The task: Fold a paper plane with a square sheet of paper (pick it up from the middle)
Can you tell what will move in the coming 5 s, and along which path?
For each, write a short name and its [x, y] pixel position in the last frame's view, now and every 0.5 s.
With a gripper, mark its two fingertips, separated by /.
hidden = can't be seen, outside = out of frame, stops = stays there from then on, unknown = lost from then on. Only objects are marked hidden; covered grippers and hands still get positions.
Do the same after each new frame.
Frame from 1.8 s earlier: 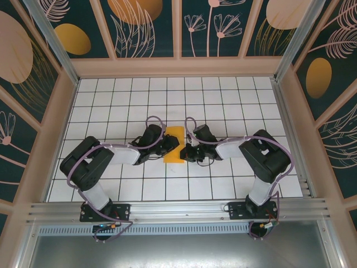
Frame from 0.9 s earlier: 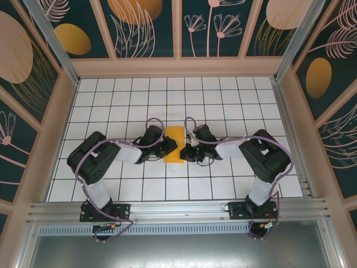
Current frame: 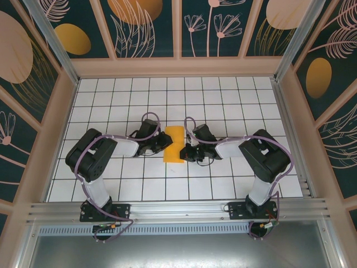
robot's left gripper: [170, 143]/[171, 142] [167, 141]/[168, 140] [160, 137]/[162, 136] [174, 137]/[176, 136] [173, 144]/[174, 143] [173, 144]/[174, 143] [173, 144]/[174, 143] [173, 144]/[174, 143] [173, 144]/[174, 143] [172, 144]/[174, 143] [171, 141]/[173, 140]
robot's right gripper: [180, 158]/[180, 158] [180, 158]/[180, 158] [180, 158]/[180, 158] [180, 158]/[180, 158] [180, 157]/[180, 157] [176, 153]/[176, 153] [181, 157]/[181, 158] [187, 160]/[187, 160] [180, 159]/[180, 159] [188, 155]/[189, 156] [182, 146]/[186, 149]

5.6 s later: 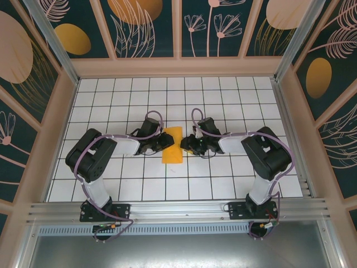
orange paper sheet: [173, 145] [172, 145] [172, 145] [172, 145] [172, 144] [190, 129] [199, 128] [190, 147] [188, 146] stops
robot's left gripper: [171, 143]/[173, 142] [171, 143]/[173, 142] [171, 143]/[173, 142] [170, 142]/[174, 141] [158, 129]/[163, 126] [137, 129]/[144, 125] [118, 134]/[125, 127] [109, 138]/[116, 130] [124, 139]/[133, 132] [143, 137]/[152, 131] [172, 129]/[176, 127]
robot's right gripper: [180, 147]/[185, 149] [181, 141]/[187, 144] [177, 146]/[182, 149] [176, 146]/[179, 148] [177, 148]/[177, 148] [194, 125]/[194, 125] [201, 137]/[201, 137] [171, 153]/[179, 151] [184, 149]/[184, 149] [180, 155]/[180, 155] [179, 153]/[179, 153]

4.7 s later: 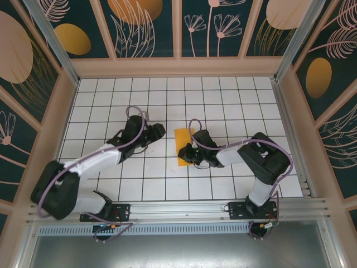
robot's left gripper: [157, 132]/[163, 129] [178, 131]/[182, 129] [180, 133]/[184, 131] [179, 132]/[184, 130] [179, 124]/[185, 122] [177, 135]/[181, 133] [177, 136]/[181, 134] [175, 136]/[181, 134] [169, 137]/[177, 136] [180, 156]/[191, 163] [185, 159]/[195, 167]
robot's right gripper: [178, 155]/[179, 156] [178, 155]/[179, 155] [175, 162]/[175, 162] [177, 161]/[178, 162] [194, 149]/[199, 152] [193, 149]/[198, 152] [191, 150]/[196, 153] [188, 146]/[191, 148] [190, 147]/[191, 148] stops

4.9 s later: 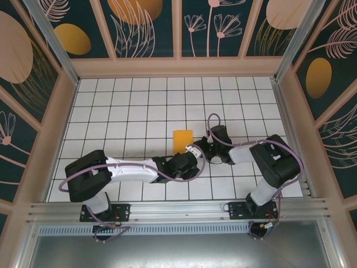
robot's left gripper: [185, 159]/[195, 168] [189, 161]/[189, 162] [187, 159]/[193, 164] [187, 157]/[192, 162] [189, 157]/[190, 157] [188, 157]/[188, 157] [188, 158]/[189, 159] [186, 158]/[186, 158] [181, 155]/[182, 155] [175, 152]/[176, 152] [175, 153]/[175, 153]
robot's right gripper: [191, 148]/[192, 149] [191, 148]/[192, 149] [190, 147]/[191, 148] [189, 146]/[190, 147] [189, 147]/[190, 147] [195, 138]/[198, 141] [189, 134]/[189, 134] [185, 137]/[186, 137] stops

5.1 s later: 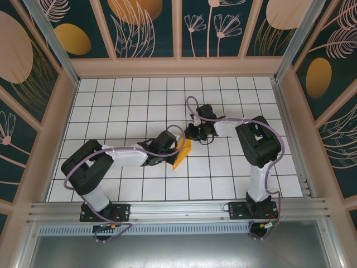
robot's right gripper: [185, 137]/[186, 137] [185, 137]/[186, 137] [185, 137]/[186, 137] [185, 137]/[186, 137] [185, 137]/[186, 137] [190, 136]/[190, 136] [185, 160]/[185, 160] [179, 162]/[179, 162] [177, 164]/[177, 164] stops

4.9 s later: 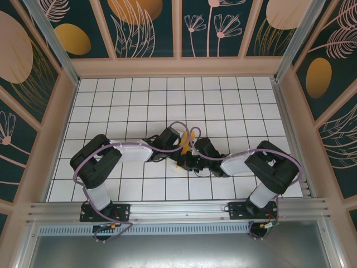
robot's right gripper: [176, 163]/[176, 163] [177, 165]/[177, 165] [181, 156]/[181, 156] [181, 159]/[181, 159] [182, 155]/[183, 155] [186, 154]/[186, 154] [190, 145]/[190, 145] [188, 137]/[188, 137] [188, 137]/[188, 137] [188, 137]/[188, 137] [195, 133]/[195, 133]

